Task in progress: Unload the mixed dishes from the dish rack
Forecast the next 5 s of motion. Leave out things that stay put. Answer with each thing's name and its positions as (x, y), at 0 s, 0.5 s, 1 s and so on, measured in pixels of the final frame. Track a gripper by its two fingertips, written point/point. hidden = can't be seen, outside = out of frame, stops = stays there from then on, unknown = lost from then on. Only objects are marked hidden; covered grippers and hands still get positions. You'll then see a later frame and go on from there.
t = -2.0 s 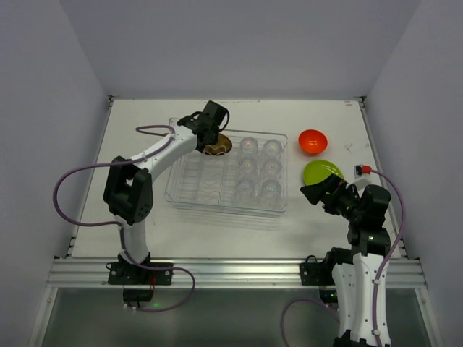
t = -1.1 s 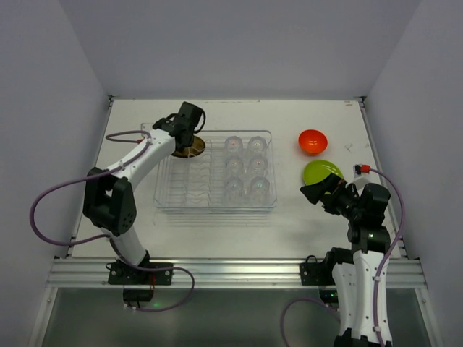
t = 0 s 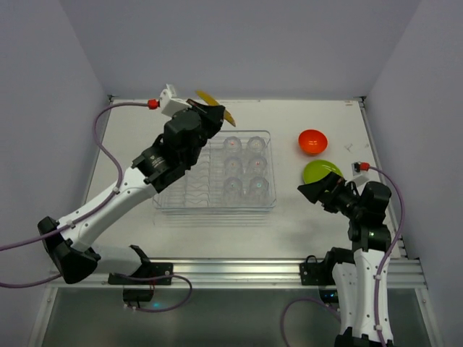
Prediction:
yellow patterned plate: (216, 108) (235, 192) (247, 209) (264, 202) (279, 189) (314, 170) (324, 172) (326, 177) stops
robot's left gripper: (222, 108)/(223, 108) (240, 211)/(240, 212) (243, 230)/(243, 230) (251, 232)/(251, 232) (239, 206)/(241, 231) (143, 129)/(179, 134) (148, 146)/(179, 150) (147, 164)/(177, 169) (149, 165)/(179, 170) (154, 166)/(182, 171) (184, 169)/(210, 170)
robot's right gripper: (299, 187)/(314, 194) (300, 183)/(314, 190) (290, 191)/(304, 193) (271, 204)/(272, 204) (281, 193)/(281, 193) (331, 174)/(332, 175) (344, 177)/(344, 178) (336, 175)/(342, 185) (324, 177)/(336, 194) (322, 180)/(338, 198) (320, 170)/(339, 185)

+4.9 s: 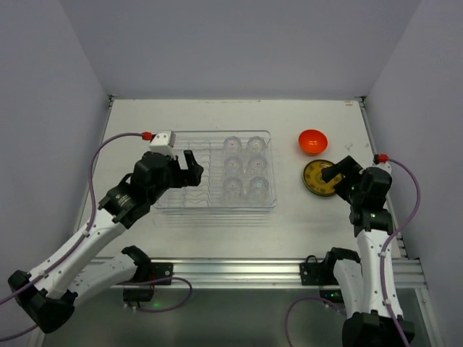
clear plastic cup: (232, 190) hidden hidden hidden hidden hidden (273, 199) (283, 202) (289, 195) (302, 184) (316, 172)
robot's left gripper: (177, 168)/(203, 169) (220, 180)/(246, 184) (220, 185)/(245, 189) (224, 187)/(242, 191) (221, 180)/(242, 184) (252, 190)/(265, 198) (266, 195)/(271, 202) (278, 201)/(283, 206) (281, 195)/(285, 199) (235, 182)/(258, 179) (165, 184)/(194, 179)
robot's right gripper: (323, 170)/(341, 186) (303, 178)/(323, 189) (301, 179)/(320, 189) (300, 179)/(320, 189) (298, 179)/(316, 187) (285, 201)/(291, 192) (287, 219)/(288, 203) (289, 222)/(290, 209) (290, 211)/(290, 210) (298, 186)/(299, 186) (313, 174)/(314, 174)

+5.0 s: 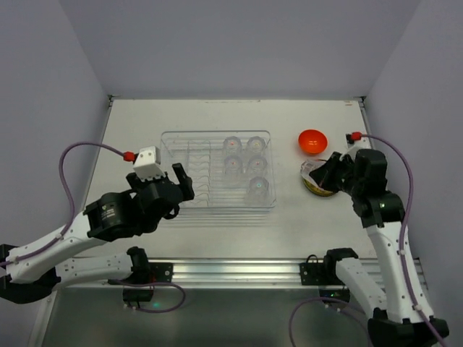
clear plastic cup: (315, 172) (308, 184) (302, 199) stops
clear plastic cup: (258, 190) (258, 190) (258, 190) (258, 190) (258, 190) (258, 190) (258, 190) (258, 190) (258, 190) (253, 189) (245, 176)
robot's left gripper: (160, 184)/(189, 179) (143, 170)/(172, 164) (145, 172)/(174, 169) (151, 173)/(179, 170) (143, 176)/(172, 175) (136, 180)/(165, 177) (136, 180)/(165, 177) (137, 181)/(166, 178) (135, 181)/(164, 177) (133, 181)/(161, 177) (208, 175)/(217, 187)
robot's right gripper: (312, 173)/(313, 174) (297, 184)/(298, 184) (293, 199)/(294, 199) (286, 200)/(297, 199) (271, 178)/(298, 177) (254, 174)/(281, 175) (249, 180)/(274, 180) (247, 183)/(272, 184) (249, 184)/(268, 185) (241, 184)/(261, 184) (251, 173)/(265, 169)

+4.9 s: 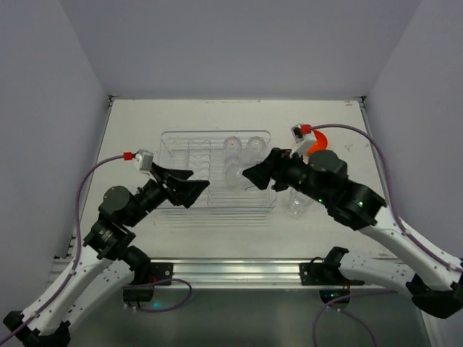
clear plastic cup: (242, 176) (262, 182) (269, 189) (244, 181) (193, 147) (136, 142) (135, 151) stops
robot's left gripper: (192, 171)/(208, 180) (252, 203)/(244, 227) (254, 198)/(248, 221) (253, 210)/(253, 211) (176, 126)/(177, 126) (144, 146)/(144, 146) (143, 155)/(144, 155) (128, 145)/(152, 140) (112, 164)/(140, 155) (122, 176)/(148, 169) (126, 175)/(152, 170)
robot's right gripper: (245, 171)/(261, 168) (273, 185)/(281, 174) (273, 190)/(281, 177) (259, 202)/(264, 182) (279, 176)/(304, 172) (271, 180)/(296, 176) (271, 183)/(294, 177) (266, 185)/(290, 179) (239, 176)/(263, 172) (224, 165)/(249, 161) (220, 163)/(244, 158)

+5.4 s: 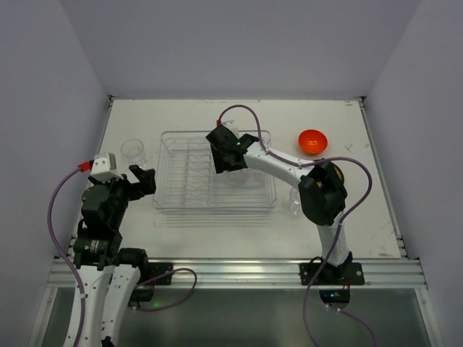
clear plastic cup: (233, 170) (248, 160) (263, 151) (273, 170) (197, 136) (126, 112) (106, 147) (108, 155) stops
robot's left gripper: (127, 174)/(153, 169) (129, 174)/(155, 170) (196, 156)/(204, 168) (255, 176)/(250, 197) (262, 187)/(262, 187) (112, 115)/(113, 115) (114, 145)/(114, 144) (114, 153)/(122, 149) (92, 131)/(114, 119) (124, 171)/(149, 163) (128, 175)/(153, 170)
robot's right gripper: (224, 168)/(243, 164) (223, 165)/(241, 161) (259, 152)/(275, 145) (272, 174)/(282, 158) (272, 183)/(281, 162) (283, 153)/(310, 156) (289, 155)/(315, 156) (289, 158)/(315, 157) (280, 160)/(305, 158) (252, 170)/(277, 167) (244, 150)/(268, 149)

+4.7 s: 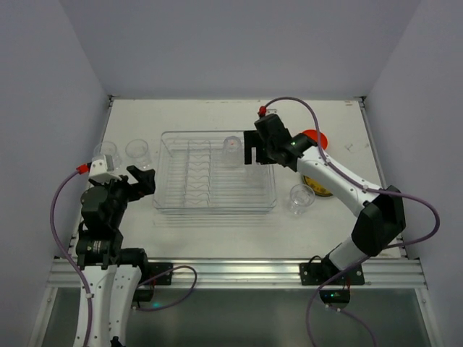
clear plastic cup: (257, 169) (257, 169) (255, 171) (254, 167) (253, 158) (253, 167) (250, 172) (208, 175) (161, 177) (116, 180) (115, 182)
robot's left gripper: (128, 176)/(153, 170) (129, 175)/(154, 170) (132, 174)/(156, 169) (133, 174)/(157, 170) (162, 165)/(180, 171) (220, 171)/(218, 192) (243, 182)/(239, 196) (246, 171)/(246, 171) (130, 162)/(131, 162) (123, 176)/(124, 176) (115, 180)/(125, 176)
robot's right gripper: (248, 158)/(272, 156) (244, 158)/(268, 155) (243, 166)/(265, 159) (245, 169)/(260, 165) (244, 155)/(261, 151) (254, 165)/(263, 157) (253, 172)/(257, 161) (256, 169)/(268, 156) (278, 157)/(304, 154) (281, 159)/(307, 155) (279, 161)/(305, 156)

